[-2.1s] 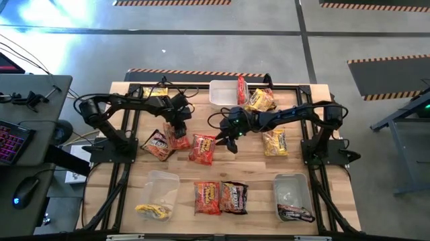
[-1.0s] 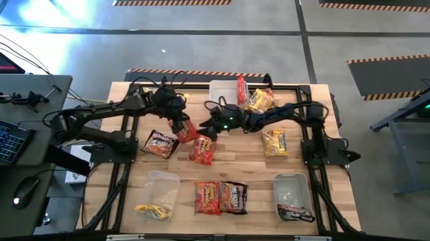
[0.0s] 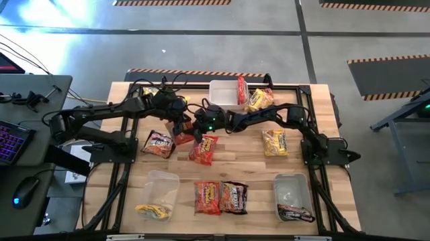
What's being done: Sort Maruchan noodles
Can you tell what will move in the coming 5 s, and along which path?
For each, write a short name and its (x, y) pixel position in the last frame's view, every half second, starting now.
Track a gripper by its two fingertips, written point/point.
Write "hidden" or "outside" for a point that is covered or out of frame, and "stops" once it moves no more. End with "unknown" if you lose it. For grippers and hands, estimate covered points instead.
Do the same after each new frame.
red noodle packet: (180, 131) (183, 128) (204, 104) (228, 90) (239, 92) (239, 92) (237, 92) (236, 92) (235, 92) (236, 90) (239, 91)
robot's left gripper: (190, 119)/(190, 119) (185, 110)/(186, 113) (176, 106)/(178, 109) (177, 108)/(178, 112) stops
robot's right gripper: (184, 132)/(185, 130) (184, 132)/(185, 130) (205, 107)/(207, 106) (234, 86)/(237, 86) (238, 89)/(240, 88) (237, 92)/(240, 92) (232, 90)/(240, 88) (232, 92)/(236, 89) (233, 94)/(236, 92) (235, 93)/(235, 93) (240, 90)/(240, 90)

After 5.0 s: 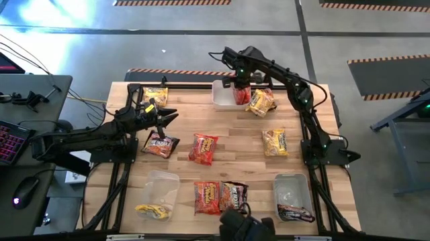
yellow noodle packet: (260, 102) (262, 104) (262, 104) (262, 104) (262, 104) (262, 104) (262, 104) (262, 104) (263, 104) (260, 117) (255, 127)
robot's right gripper: (240, 90)/(240, 90) (242, 89)/(242, 89) (237, 88)/(242, 88) (247, 81)/(250, 79) (244, 97)/(244, 97) (256, 122)/(258, 121) (255, 118)/(261, 110) (252, 116)/(257, 108) (256, 114)/(257, 111) (251, 126)/(251, 126) (246, 145)/(246, 144)

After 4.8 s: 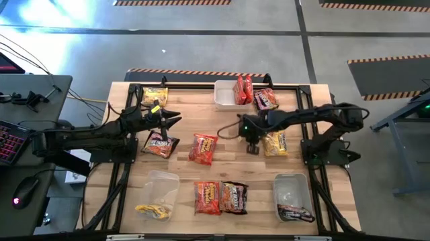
yellow noodle packet: (257, 126) (251, 130) (250, 130) (247, 129) (228, 144) (227, 151) (226, 164) (228, 165) (232, 165) stops
robot's left gripper: (181, 114)/(182, 117) (181, 115)/(182, 118) (182, 118)/(183, 122) (183, 119)/(184, 123) (199, 135)/(198, 143) (213, 144)/(211, 156) (214, 152)/(212, 163) (221, 161)/(218, 170) (225, 167)/(224, 167) stops
robot's right gripper: (246, 140)/(246, 140) (246, 141)/(249, 133) (248, 142)/(250, 134) (245, 138)/(245, 137) (228, 149)/(228, 149) (223, 150)/(223, 150) (222, 150)/(222, 150) (233, 151)/(233, 151) (240, 159)/(240, 155) (243, 176)/(242, 165) (239, 174)/(238, 163)

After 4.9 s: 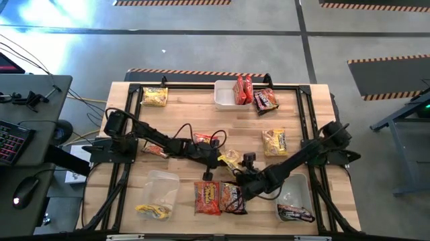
robot's left gripper: (227, 166)/(227, 166) (227, 167)/(227, 167) (221, 162)/(220, 165) (219, 157)/(216, 167) (222, 156)/(220, 166) (224, 163)/(222, 174) (225, 162)/(224, 172) (228, 165)/(227, 167) (231, 157)/(231, 157) (235, 154)/(235, 154) (236, 151)/(236, 151)
robot's right gripper: (238, 174)/(238, 163) (238, 168)/(238, 163) (237, 165)/(237, 165) (233, 164)/(233, 164) (231, 162)/(231, 162) (230, 164)/(230, 164) (230, 167)/(230, 163) (233, 169)/(234, 161) (233, 170)/(237, 156) (237, 162)/(241, 148) (237, 163)/(240, 149)

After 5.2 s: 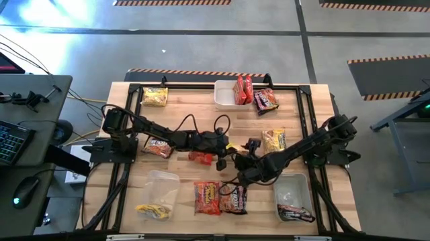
yellow noodle packet: (237, 157) (235, 156) (230, 151) (220, 147) (219, 145) (218, 143) (217, 142) (218, 142) (217, 142) (203, 149) (180, 172)
robot's left gripper: (237, 151)/(237, 151) (236, 151)/(236, 151) (227, 140)/(227, 145) (212, 140)/(212, 147) (210, 132)/(212, 143) (216, 135)/(216, 146) (216, 137)/(216, 145) (214, 140)/(214, 143) (210, 138)/(210, 142) (200, 144)/(199, 148) (168, 176)/(167, 180)
robot's right gripper: (238, 158)/(241, 146) (238, 157)/(239, 149) (236, 154)/(237, 149) (229, 151)/(231, 146) (220, 146)/(222, 141) (219, 146)/(221, 141) (219, 146)/(220, 140) (218, 146)/(220, 139) (220, 147)/(222, 139) (232, 141)/(236, 132) (241, 133)/(242, 133)

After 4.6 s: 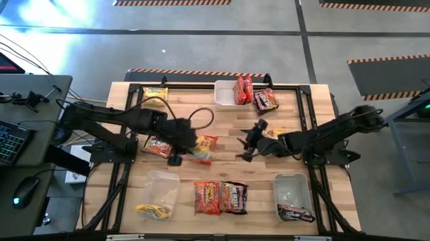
yellow noodle packet: (198, 151) (175, 177) (157, 198) (155, 203) (154, 206) stops
robot's left gripper: (194, 148)/(193, 152) (164, 181)/(163, 185) (155, 192)/(154, 197) (153, 198)/(152, 203) (151, 201)/(149, 209) (151, 205)/(150, 212) (171, 193)/(171, 198) (205, 175)/(205, 176) (222, 175)/(221, 180) (229, 175)/(227, 182) (227, 182)/(225, 188)

